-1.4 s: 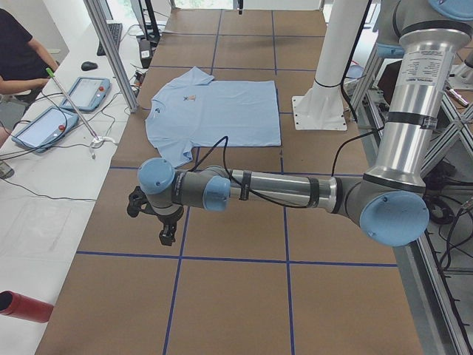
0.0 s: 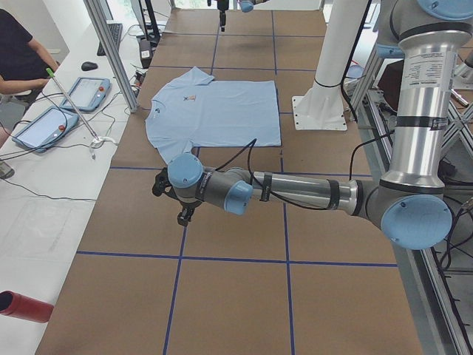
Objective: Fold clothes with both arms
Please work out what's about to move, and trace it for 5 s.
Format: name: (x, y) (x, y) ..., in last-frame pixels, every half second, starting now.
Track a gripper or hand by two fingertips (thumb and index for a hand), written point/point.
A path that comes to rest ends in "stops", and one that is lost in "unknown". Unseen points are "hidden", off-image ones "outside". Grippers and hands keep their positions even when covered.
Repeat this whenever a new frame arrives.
robot's left gripper: (188, 219)/(199, 196) (191, 215)/(202, 192) (191, 214)/(202, 191) (192, 214)/(203, 191) (192, 213)/(203, 190) (191, 211)/(202, 189) (190, 211)/(202, 188) (187, 196)/(196, 174) (177, 176)/(181, 159) (168, 172)/(171, 157) (173, 169)/(175, 158)
robot's right gripper: (224, 32)/(223, 28) (205, 58)/(209, 53) (198, 68)/(202, 63) (196, 71)/(199, 66) (195, 68)/(196, 68) (194, 75)/(194, 75) (188, 90)/(188, 90) (193, 89)/(196, 86) (218, 64)/(221, 62) (224, 59)/(227, 57) (225, 59)/(228, 58)

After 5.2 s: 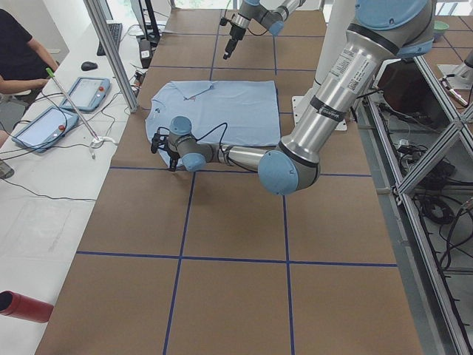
robot's left gripper: (173, 170)/(175, 159) (171, 170)/(173, 162) (172, 167)/(172, 167) (175, 146)/(176, 146) (190, 122)/(190, 122) (188, 121)/(188, 121) (188, 119)/(187, 112) (209, 115)/(207, 103) (218, 114)/(217, 101) stops
robot's right gripper: (225, 59)/(228, 58) (225, 60)/(228, 58) (225, 60)/(228, 58) (225, 60)/(228, 58) (225, 60)/(228, 58) (225, 61)/(228, 59) (227, 62)/(230, 60) (252, 74)/(256, 71) (273, 81)/(277, 77) stops

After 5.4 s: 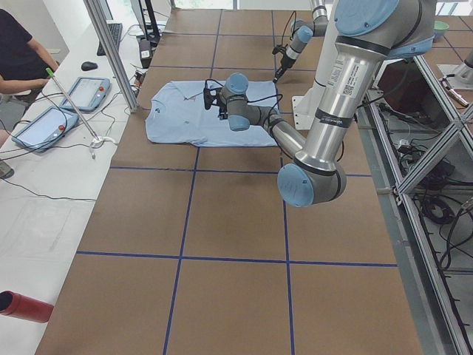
light blue T-shirt: (214, 114) (214, 114) (214, 113) (214, 113) (214, 113) (214, 113) (216, 112) (218, 111) (225, 108) (216, 110) (206, 112)
robot's left gripper: (219, 116)/(218, 104) (234, 123)/(232, 110) (261, 139)/(257, 128) (273, 144)/(269, 135) (279, 146)/(275, 137) (279, 147)/(276, 140) (280, 143)/(280, 143) (283, 134)/(283, 134) (292, 121)/(292, 121) (263, 116)/(263, 116) (214, 122)/(214, 122)
robot's right gripper: (274, 83)/(275, 82) (273, 80)/(273, 80) (273, 78)/(273, 78) (273, 79)/(273, 79) (273, 79)/(273, 79) (273, 79)/(273, 79) (273, 79)/(273, 79) (276, 77)/(276, 77) (284, 69)/(284, 69) (258, 70)/(258, 70) (219, 74)/(219, 74)

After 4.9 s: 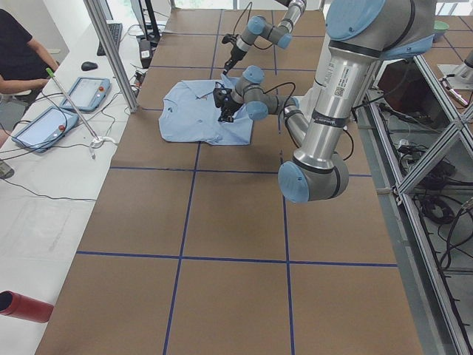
light blue T-shirt: (207, 112) (200, 112) (197, 112) (195, 112) (195, 112) (195, 112) (195, 112) (195, 112) (195, 112) (208, 109) (229, 103)
robot's left gripper: (221, 121)/(221, 120) (189, 128)/(189, 128) (173, 135)/(173, 135) (170, 137)/(170, 137) (171, 137)/(171, 137) (170, 132)/(169, 129) (177, 125)/(177, 121) (180, 124)/(179, 120) (180, 124)/(180, 120) (180, 124)/(180, 120) (183, 119)/(183, 115)
robot's right gripper: (225, 74)/(225, 74) (196, 73)/(196, 73) (184, 76)/(184, 76) (182, 76)/(182, 76) (183, 76)/(183, 76) (185, 77)/(189, 75) (214, 75)/(218, 73) (222, 79)/(227, 76) (224, 81)/(229, 78) (230, 81)/(230, 81) (252, 75)/(252, 75)

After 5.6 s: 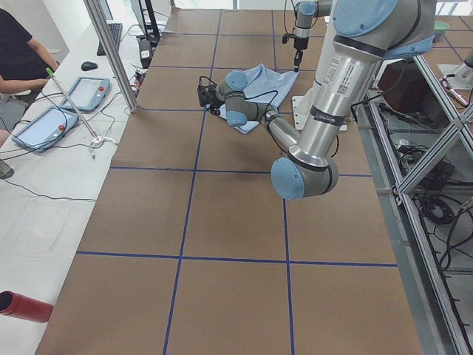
light blue T-shirt: (256, 95) (254, 97) (253, 97) (253, 97) (253, 97) (253, 97) (250, 98) (239, 102) (228, 106) (220, 110) (219, 110)
person's left-side hand: (50, 79)/(49, 83) (50, 79)/(49, 83) (50, 79)/(49, 83) (50, 79)/(49, 83) (50, 79)/(49, 83) (50, 79)/(49, 83) (50, 79)/(49, 83) (50, 79)/(49, 83) (50, 79)/(49, 83) (48, 76)/(48, 80) (42, 66)/(45, 70)
robot's left gripper: (208, 110)/(207, 104) (220, 112)/(219, 105) (232, 121)/(230, 115) (244, 130)/(241, 124) (247, 133)/(244, 128) (247, 135)/(245, 131) (241, 129)/(241, 129) (218, 124)/(218, 124) (180, 124)/(180, 124) (168, 122)/(168, 121) (183, 122)/(182, 117)
robot's right gripper: (296, 72)/(296, 72) (286, 75)/(288, 72) (276, 68)/(279, 65) (259, 62)/(264, 62) (255, 64)/(261, 63) (255, 64)/(260, 63) (254, 64)/(260, 63) (254, 63)/(260, 63) (253, 63)/(259, 62) (252, 65)/(257, 66) (250, 80)/(255, 80)

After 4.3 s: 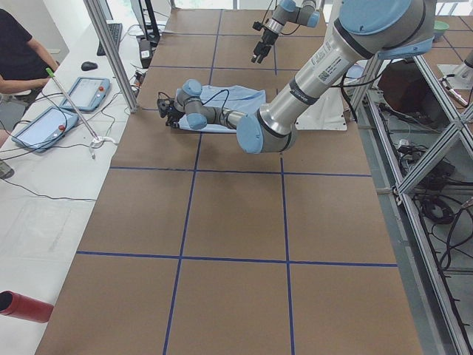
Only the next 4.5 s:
person's left-side hand: (50, 79)/(49, 83) (44, 69)/(46, 73) (39, 60)/(43, 64) (39, 56)/(43, 60) (44, 60)/(46, 64) (45, 62)/(47, 66) (46, 64)/(48, 67) (47, 67)/(49, 70) (48, 71)/(50, 74) (49, 75)/(51, 77)
robot's left gripper: (168, 125)/(168, 125) (179, 121)/(178, 115) (186, 124)/(184, 118) (186, 124)/(185, 119) (187, 126)/(185, 121) (187, 126)/(186, 121) (188, 126)/(187, 121) (188, 126)/(187, 121) (189, 125)/(187, 119) (195, 119)/(194, 113)
robot's right gripper: (253, 63)/(258, 63) (249, 75)/(255, 75) (255, 89)/(256, 86) (256, 94)/(255, 90) (255, 93)/(255, 93) (255, 90)/(255, 90) (256, 90)/(256, 90) (257, 90)/(257, 90) (259, 89)/(258, 87) (259, 91)/(263, 89)

